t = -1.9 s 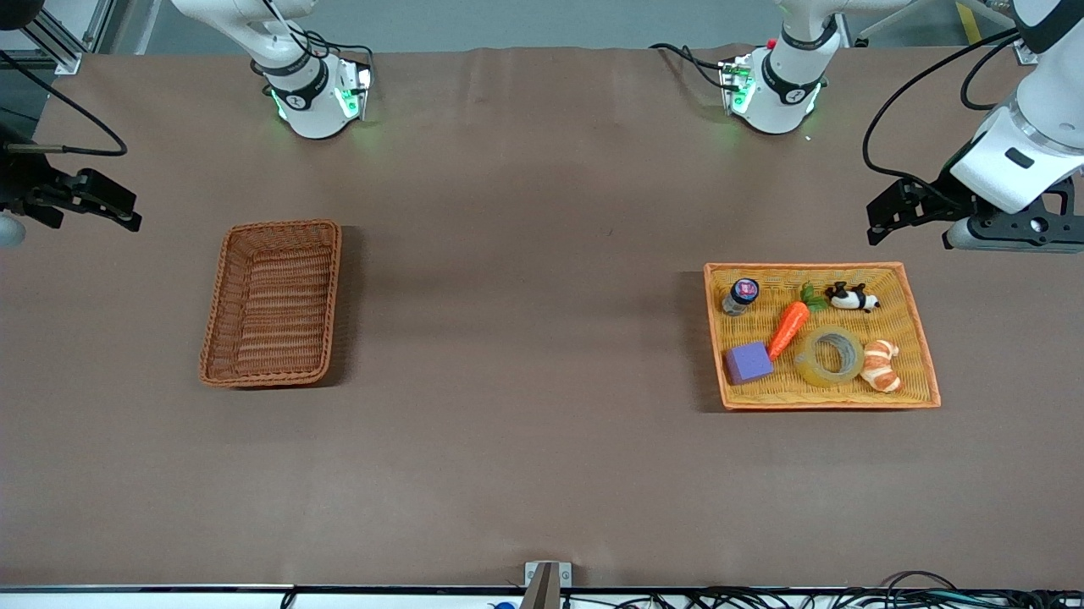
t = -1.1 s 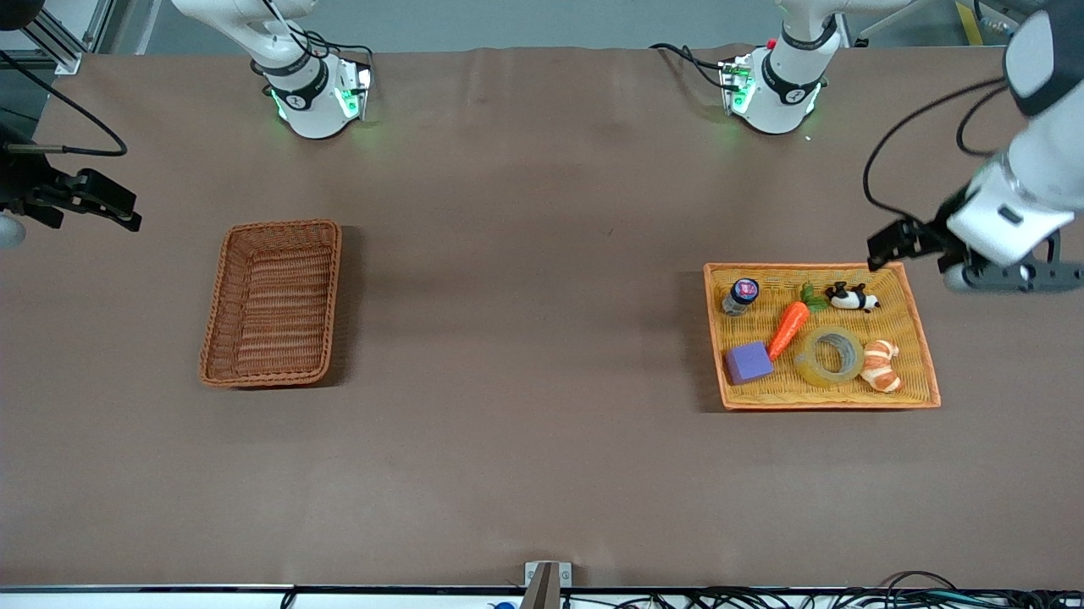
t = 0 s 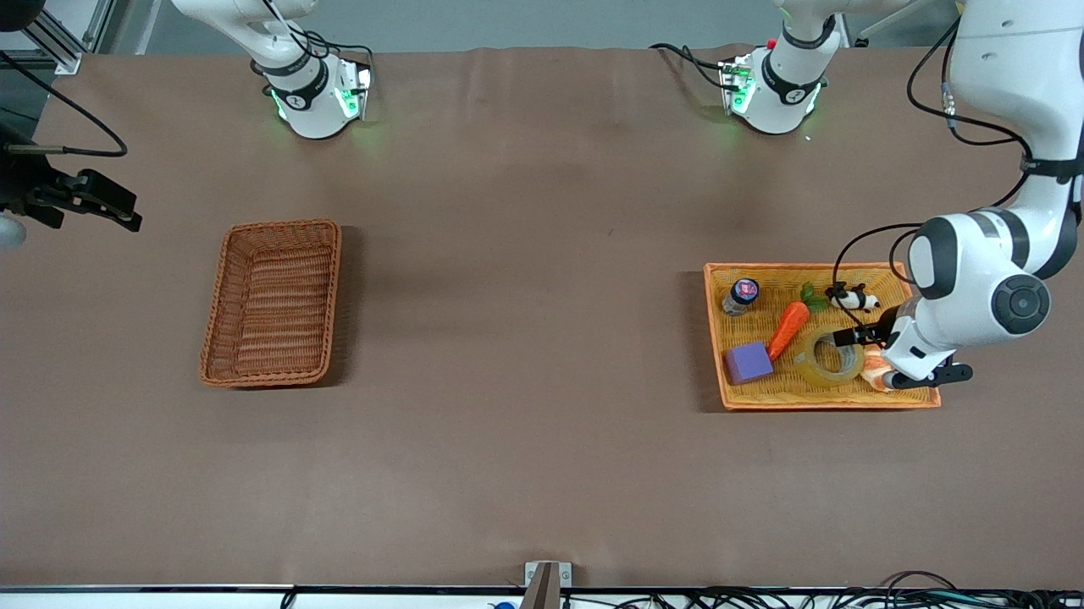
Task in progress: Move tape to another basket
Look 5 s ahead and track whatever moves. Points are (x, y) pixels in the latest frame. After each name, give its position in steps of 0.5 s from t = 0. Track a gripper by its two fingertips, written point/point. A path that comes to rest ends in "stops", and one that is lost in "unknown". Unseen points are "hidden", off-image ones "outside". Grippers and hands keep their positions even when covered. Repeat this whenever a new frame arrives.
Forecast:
yellowish tape roll: (828, 357) (828, 357) (834, 358) (805, 349) (716, 331) (609, 316) (502, 302) (465, 313) (469, 321) stops
robot's left gripper: (839, 340)/(885, 333) (831, 350)/(871, 342) (839, 345)/(850, 342) (843, 355)/(854, 353) (725, 313)/(737, 312) (580, 271)/(592, 271) (490, 278)/(501, 279) (468, 307)/(487, 309) (461, 304)/(497, 308) (531, 283)/(582, 290) (672, 296)/(735, 295)
robot's right gripper: (64, 222)/(135, 225) (64, 222)/(135, 225) (63, 222)/(135, 225) (63, 222)/(135, 225) (63, 222)/(135, 225) (62, 222)/(134, 225) (62, 222)/(134, 225) (62, 222)/(134, 225) (74, 232)/(143, 234) (191, 283)/(253, 277) (345, 294)/(397, 290)

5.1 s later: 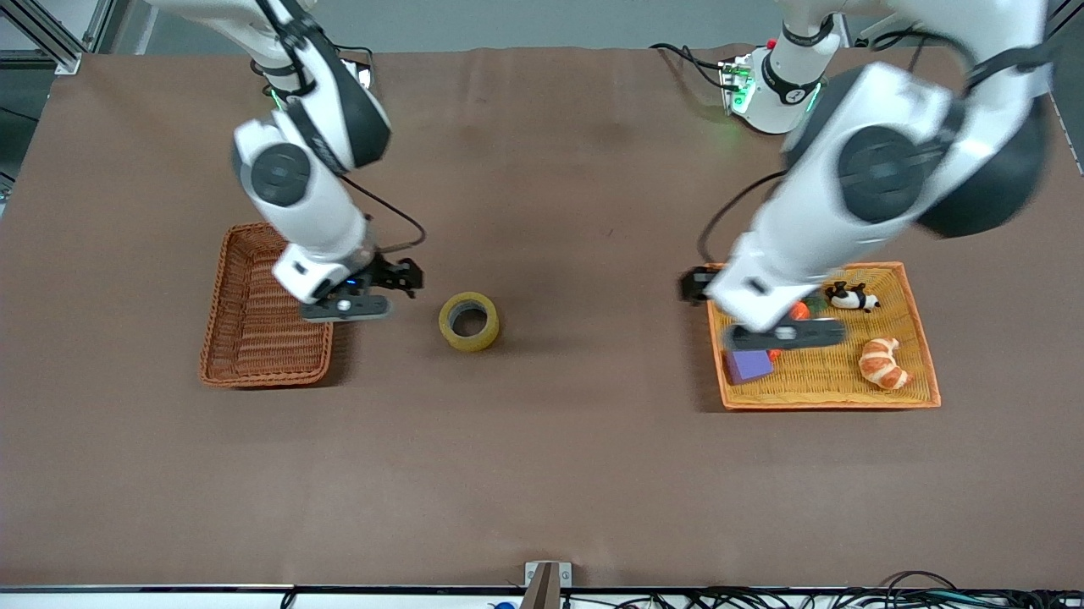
yellowish tape roll: (469, 321) (469, 321) (469, 321) (469, 321) (425, 325) (373, 329) (321, 333) (295, 314) (273, 291) stops
robot's left gripper: (696, 299)/(761, 296) (788, 275)/(855, 269) (841, 245)/(909, 241) (849, 244)/(915, 242) (857, 254)/(922, 253) (865, 266)/(933, 269) (864, 268)/(932, 273) (857, 263)/(925, 269) stops
robot's right gripper: (357, 297)/(409, 294) (415, 312)/(461, 307) (423, 320)/(467, 314) (425, 326)/(466, 320) (440, 329)/(450, 327) (396, 348)/(407, 348) (290, 340)/(303, 340) (222, 310)/(234, 308) (238, 297)/(249, 295) (248, 302)/(259, 300) (211, 308)/(254, 302)

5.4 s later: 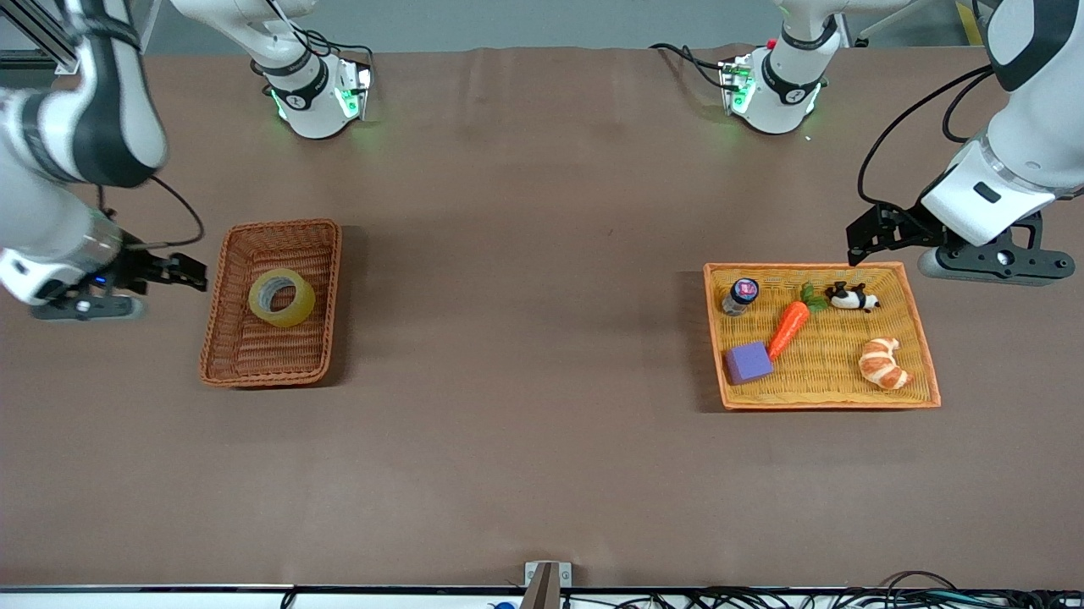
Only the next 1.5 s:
robot's right gripper: (145, 288)/(200, 285) (75, 229)/(144, 230) (24, 201)/(99, 205) (35, 205)/(107, 209)

